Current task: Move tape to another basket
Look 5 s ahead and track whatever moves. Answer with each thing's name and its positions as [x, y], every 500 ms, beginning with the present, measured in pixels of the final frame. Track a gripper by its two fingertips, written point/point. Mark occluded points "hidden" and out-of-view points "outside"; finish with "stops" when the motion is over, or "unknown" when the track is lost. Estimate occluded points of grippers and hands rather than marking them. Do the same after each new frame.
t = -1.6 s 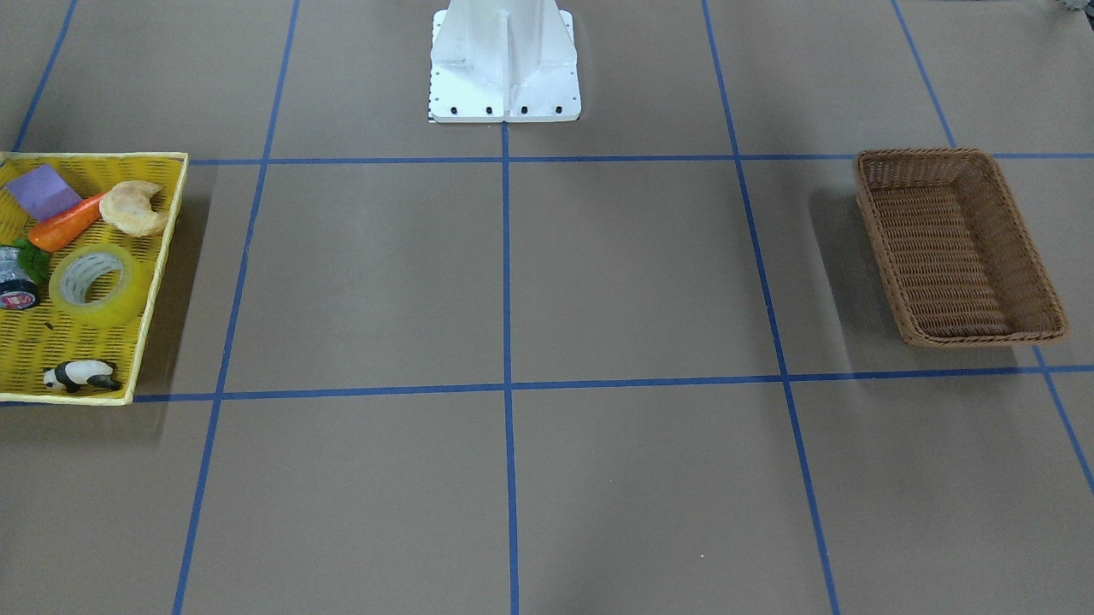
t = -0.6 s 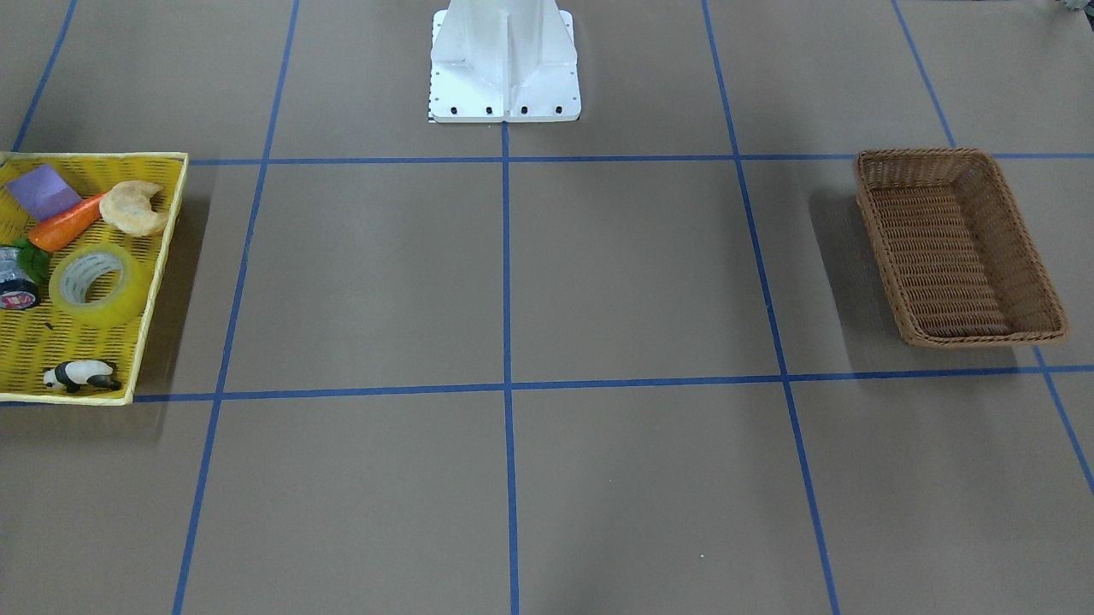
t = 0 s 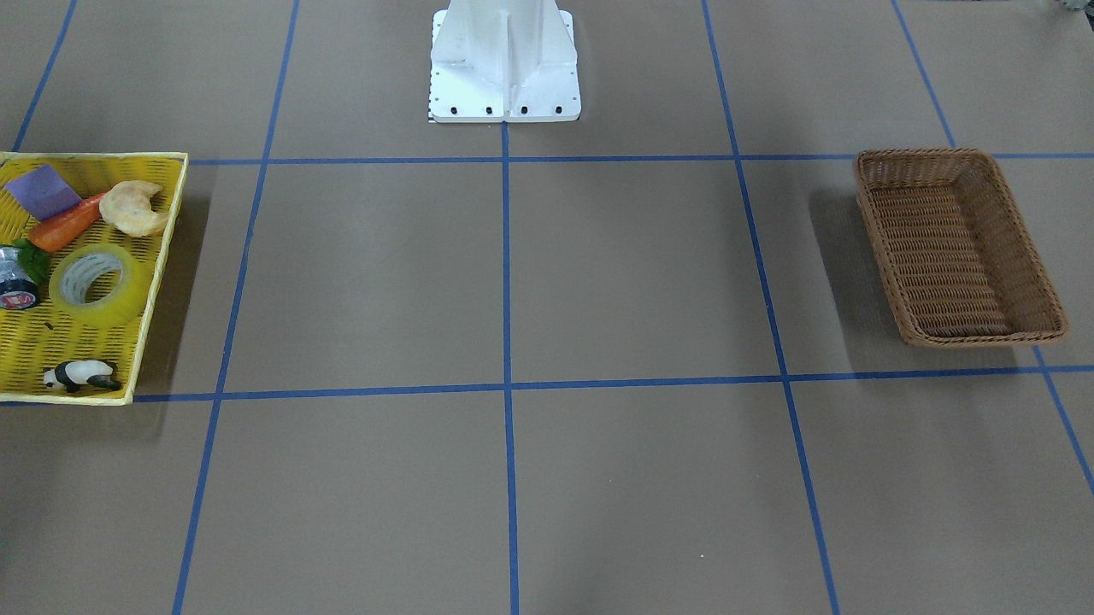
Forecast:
yellow tape roll: [99, 285] [99, 285] [99, 285] [90, 285] [77, 285] [65, 285] [135, 295] [215, 305] [292, 305] [362, 282] [432, 260]
robot's left gripper: outside outside outside outside outside outside outside outside outside outside/[1039, 239] [944, 257]/[884, 220]
robot's right gripper: outside [57, 290]/outside [95, 286]/[30, 318] [95, 291]/[51, 315] [86, 299]/[72, 307] [44, 297]/[29, 306] [58, 321]/[41, 329] [162, 327]/[146, 334] [271, 319]/[256, 326] [346, 295]/[331, 302] [406, 273]/[391, 280]

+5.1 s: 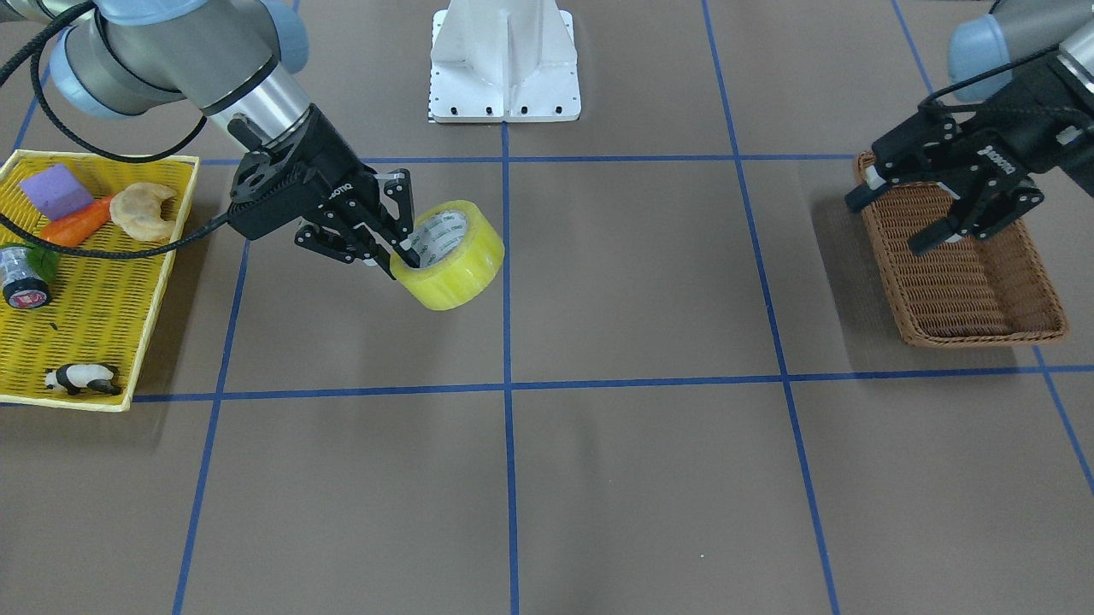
yellow tape roll: [448, 255] [504, 227] [559, 200] [589, 180] [605, 170] [611, 166] stops
robot's left gripper: [911, 248]/[852, 208] [796, 218]/[744, 166] [736, 192]/[688, 134] [695, 201]/[646, 147] [677, 196]/[629, 142] [671, 193]/[624, 138] [668, 191]/[621, 136] [667, 189]/[621, 133] [660, 182]/[616, 125] [660, 180]/[617, 123] [644, 172]/[615, 135]
robot's right gripper: [418, 266]/[403, 273] [483, 237]/[469, 246] [531, 213]/[517, 223] [561, 194]/[547, 203] [578, 182]/[564, 191] [581, 179]/[567, 189] stops

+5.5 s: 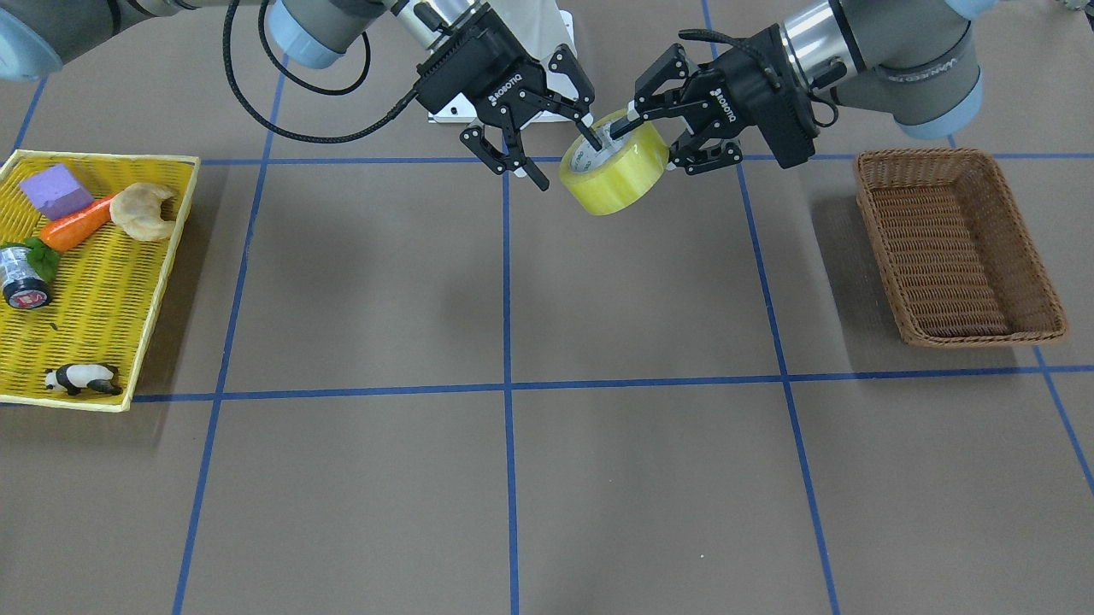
yellow tape roll: [614, 164] [615, 165] [624, 169] [658, 176] [793, 189] [889, 193] [939, 185] [980, 184] [981, 210] [982, 236] [981, 250]
robot's left gripper: [639, 168]/[614, 136] [639, 169]/[615, 137] [644, 174]/[619, 142] [670, 179]/[646, 148] [803, 188]/[779, 159] [932, 196]/[909, 171] [986, 177]/[966, 161] [998, 178]/[983, 167] [1002, 202]/[990, 191] [1011, 245]/[997, 235] [1018, 248]/[995, 230]
robot's right gripper: [598, 151]/[555, 184] [582, 142]/[523, 188] [545, 162]/[486, 206] [457, 239]/[391, 271] [303, 316]/[222, 335] [92, 346]/[0, 373] outside outside outside stops

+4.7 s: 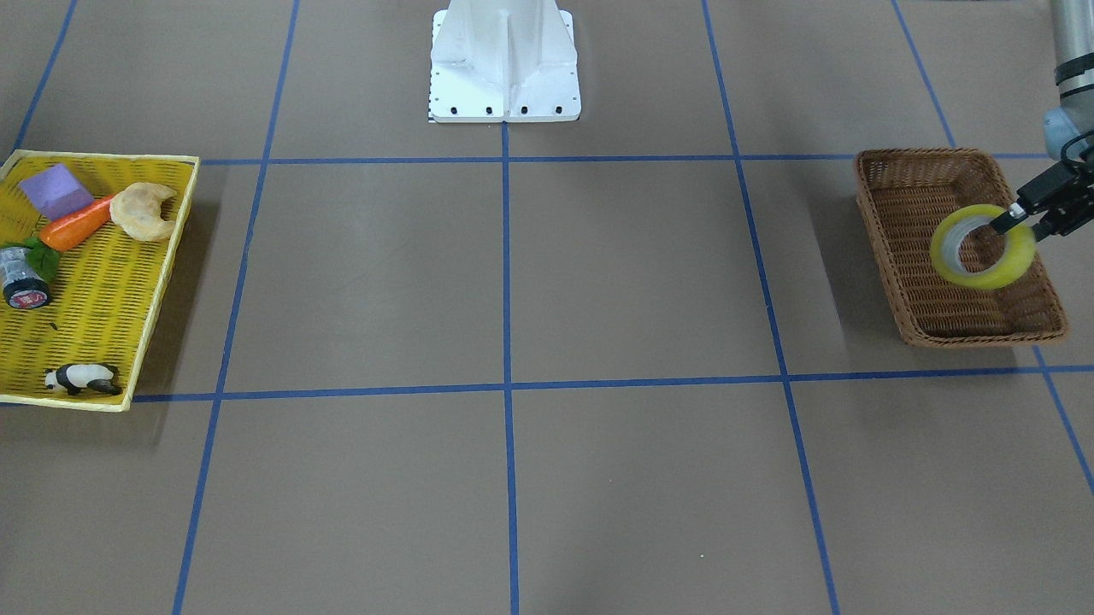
robot's left gripper: [1014, 248]/[995, 233] [1017, 248]/[993, 230] [1026, 253]/[1001, 231] outside/[1063, 246] outside outside outside outside stops

